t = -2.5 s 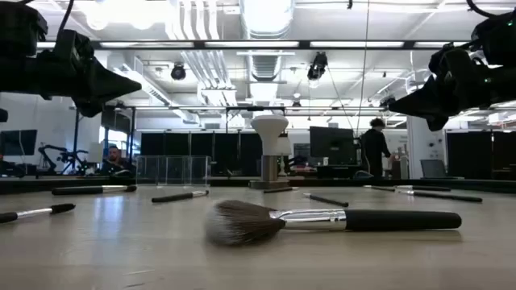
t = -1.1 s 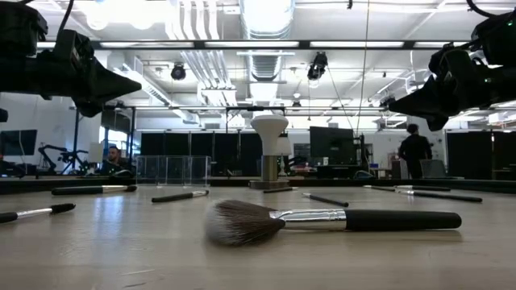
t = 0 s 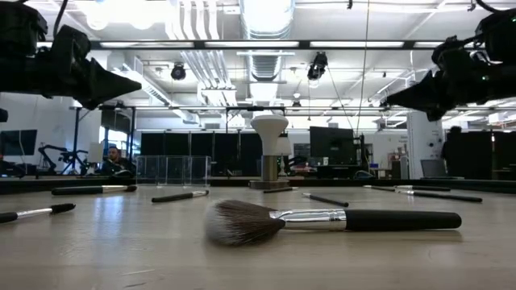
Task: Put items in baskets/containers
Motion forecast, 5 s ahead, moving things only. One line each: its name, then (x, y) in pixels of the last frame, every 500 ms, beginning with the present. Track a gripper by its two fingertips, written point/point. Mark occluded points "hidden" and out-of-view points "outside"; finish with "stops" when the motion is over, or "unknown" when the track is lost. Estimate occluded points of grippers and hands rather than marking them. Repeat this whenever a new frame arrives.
thin black makeup brush: (380, 188) (380, 188) (380, 188) (380, 188) (380, 188) (380, 188) (380, 188) (382, 188) (382, 188) (382, 187) (373, 177)
robot's left gripper: (138, 92)/(138, 92) (139, 88)/(139, 88) (140, 79)/(140, 79) (141, 85)/(141, 85) (141, 85)/(141, 85) (143, 96)/(143, 94) (143, 101)/(144, 96) (143, 103)/(144, 99) stops
robot's right gripper: (387, 100)/(387, 100) (388, 59)/(388, 59) (377, 100)/(377, 100) (358, 110)/(358, 110) (375, 134)/(376, 135) (377, 157)/(384, 159) (361, 168)/(369, 169) (368, 186)/(379, 186) (366, 189)/(370, 189) (366, 188)/(367, 188) (358, 173)/(359, 173)

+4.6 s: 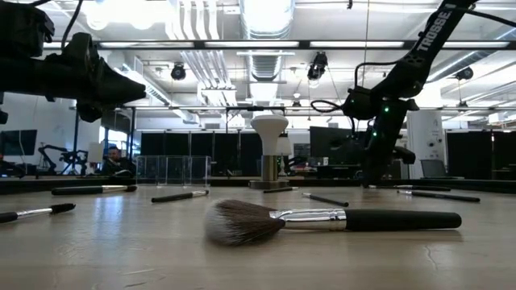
thin black makeup brush: (382, 187) (371, 175) (347, 151) (315, 109) (260, 77) (232, 63) (227, 53) (216, 63) (175, 111) (159, 138) (156, 148)
robot's left gripper: (143, 104)/(144, 99) (143, 105)/(144, 101) (145, 111)/(146, 106) (158, 84)/(158, 74) (182, 69)/(180, 57) (211, 57)/(210, 45) (232, 47)/(232, 35) (228, 44)/(228, 43) (179, 98)/(179, 97) (160, 121)/(161, 121) (159, 123)/(160, 123)
robot's right gripper: (366, 186)/(366, 186) (353, 168)/(354, 168) (329, 139)/(329, 140) (293, 83)/(293, 83) (248, 48)/(248, 48) (222, 30)/(222, 31) (221, 19)/(221, 20) (221, 19)/(221, 21) (236, 44)/(237, 46) (241, 49)/(241, 49) (241, 50)/(241, 50)

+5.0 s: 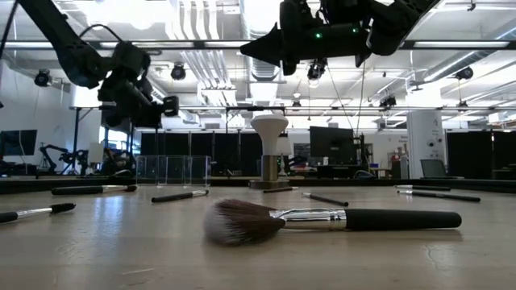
thin black makeup brush: (156, 148) (154, 155) (153, 159) (151, 162) stops
thick black makeup brush: (94, 189) (94, 189) (94, 189) (94, 189) (94, 189) (94, 189) (94, 189) (94, 189) (92, 189) (151, 154) (163, 126)
robot's left gripper: (159, 123)/(160, 123) (157, 136)/(159, 136) (156, 140)/(159, 139) (156, 133)/(156, 133) (162, 115)/(162, 115) (141, 140)/(141, 140) (128, 163)/(134, 163) (115, 184)/(124, 184) (112, 196)/(113, 196) (171, 133)/(172, 132) (166, 102)/(167, 102)
robot's right gripper: (241, 50)/(241, 50) (241, 51)/(241, 51) (241, 52)/(241, 52) (241, 53)/(241, 53) (247, 70)/(247, 70) (272, 88)/(272, 88) (287, 87)/(287, 87) stops

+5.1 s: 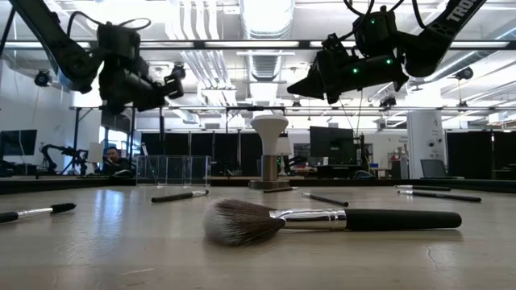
thick black makeup brush: (162, 122) (151, 137) (151, 152) (150, 156) (152, 162) stops
robot's left gripper: (162, 103)/(163, 103) (152, 118)/(153, 117) (152, 131)/(153, 131) (152, 136)/(155, 136) (153, 131)/(158, 130) (173, 119)/(174, 119) (197, 108)/(197, 108) (211, 108)/(211, 108) (216, 119)/(216, 119) (223, 124)/(223, 124) (222, 125)/(222, 125)
robot's right gripper: (287, 90)/(287, 90) (287, 90)/(287, 90) (287, 90)/(287, 90) (287, 90)/(287, 90) (287, 90)/(287, 90) (288, 94)/(288, 94) (324, 107)/(324, 107) (415, 141)/(415, 141) (431, 163)/(432, 163) (404, 178)/(414, 180) (402, 192)/(409, 193)

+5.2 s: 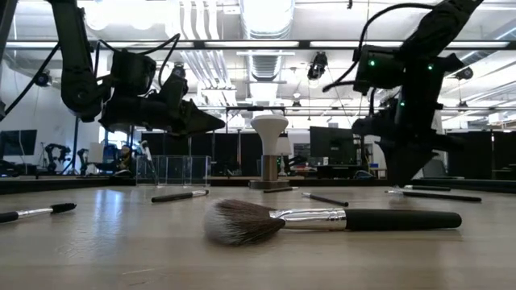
slim long-handled makeup brush: (434, 196) (426, 196) (418, 197) (412, 197) (408, 194) (396, 184) (333, 158) (289, 122) (280, 101) (277, 91) (274, 86)
robot's left gripper: (222, 125)/(222, 125) (222, 125)/(222, 125) (222, 127)/(222, 127) (221, 130)/(221, 130) (221, 131)/(221, 131) (221, 131)/(221, 131) (230, 120)/(230, 119) (257, 97)/(257, 87) (268, 91)/(270, 80) (274, 75)/(275, 64) (277, 65)/(277, 64)
robot's right gripper: (393, 185)/(400, 186) (387, 195)/(397, 196) (369, 179)/(378, 181) (364, 196)/(374, 197) (361, 195)/(362, 195) (351, 169)/(351, 169) (314, 124)/(314, 124) (287, 84)/(287, 84) (277, 62)/(277, 62) (273, 49)/(273, 49) (273, 46)/(273, 46)

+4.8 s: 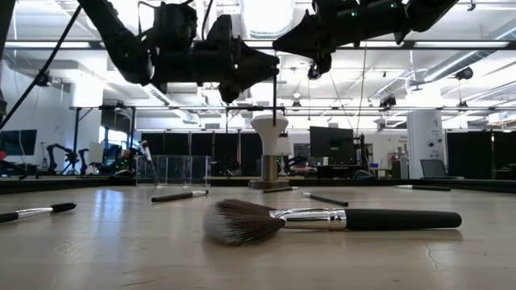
slim long-handled makeup brush: (275, 85) (273, 88) (226, 100) (179, 120) (162, 138) (152, 153) (146, 162) stops
robot's left gripper: (275, 71)/(276, 63) (273, 69)/(273, 68) (231, 79)/(231, 79) (180, 99)/(181, 99) (164, 122)/(164, 122) (155, 139)/(155, 139) (152, 140)/(156, 139) (163, 117)/(167, 116) (194, 108)/(194, 108) (211, 117)/(211, 117) (212, 118)/(212, 118)
robot's right gripper: (273, 46)/(273, 46) (273, 46)/(273, 47) (279, 55)/(279, 57) (284, 73)/(284, 73) (285, 74)/(285, 74) (286, 76)/(286, 76) (286, 76)/(286, 76) (286, 77)/(286, 77) (307, 93)/(307, 93) (345, 132)/(345, 132) (393, 161)/(395, 162)

